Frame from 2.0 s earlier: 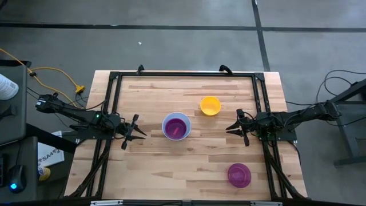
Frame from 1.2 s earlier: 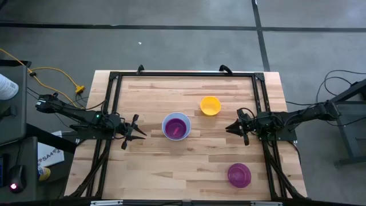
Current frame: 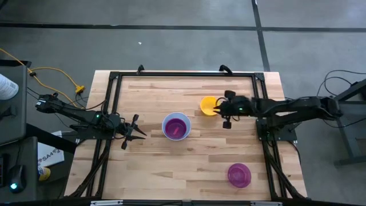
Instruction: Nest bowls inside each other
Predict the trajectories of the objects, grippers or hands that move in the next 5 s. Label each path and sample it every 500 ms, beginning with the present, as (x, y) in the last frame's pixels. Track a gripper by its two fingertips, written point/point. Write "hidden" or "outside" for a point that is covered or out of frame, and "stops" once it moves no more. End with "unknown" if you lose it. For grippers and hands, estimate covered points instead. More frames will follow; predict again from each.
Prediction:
small yellow bowl: (210, 106) (210, 106) (210, 106) (210, 106) (210, 106) (209, 103) (208, 101) stops
robot's right gripper: (212, 111)/(212, 109) (212, 112)/(212, 110) (209, 117)/(209, 115) (213, 114)/(213, 113) (212, 116)/(212, 114) (212, 117)/(212, 115) (208, 114)/(208, 112) (208, 109)/(208, 107) stops

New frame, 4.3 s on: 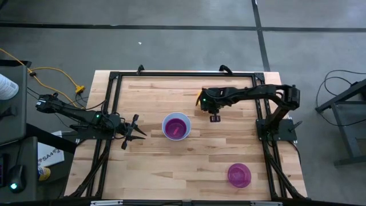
small yellow bowl: (208, 98) (208, 98) (205, 99) (203, 99) (198, 102) (190, 108) (184, 115) (179, 121) (176, 124) (175, 126) (175, 129)
robot's right gripper: (208, 109)/(208, 107) (207, 109)/(206, 107) (207, 108)/(207, 108) (206, 109)/(206, 109) (200, 111)/(200, 111) (195, 121)/(195, 121) (186, 127)/(186, 127) (184, 134)/(184, 134) (181, 135)/(181, 135) stops

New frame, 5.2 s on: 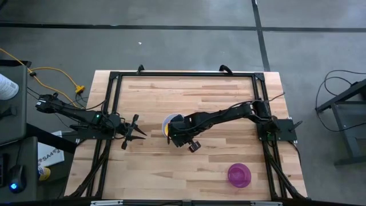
robot's right gripper: (181, 138)/(180, 138) (180, 138)/(179, 137) (180, 134)/(179, 132) (195, 142)/(196, 140) (205, 152)/(206, 151) (217, 160)/(218, 159) (226, 170)/(227, 169) (226, 177)/(230, 175) stops

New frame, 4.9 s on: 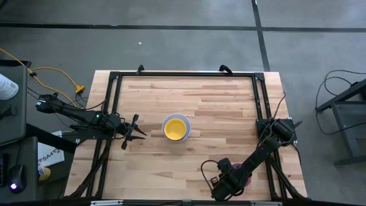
translucent purple bowl: (239, 175) (238, 173) (236, 169) (226, 160) (211, 147) (196, 134) (186, 128) (182, 129) (180, 129) (181, 126) (180, 124)
robot's right gripper: (227, 177)/(231, 175) (228, 176)/(229, 175) (229, 176)/(229, 176) (218, 161)/(218, 161) (198, 142)/(198, 142) (195, 139)/(195, 139) (189, 138)/(189, 138) (187, 138)/(187, 138) (186, 137)/(186, 137) (187, 133)/(187, 133) (186, 131)/(186, 131)

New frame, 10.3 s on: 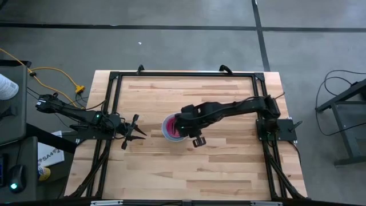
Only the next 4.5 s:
robot's right gripper: (188, 132)/(187, 128) (199, 131)/(199, 127) (210, 131)/(209, 128) (214, 129)/(214, 125) (217, 129)/(216, 126) (220, 129)/(220, 126) (223, 128)/(222, 125) (225, 127)/(225, 123) (226, 129)/(225, 126) (226, 131)/(225, 128)

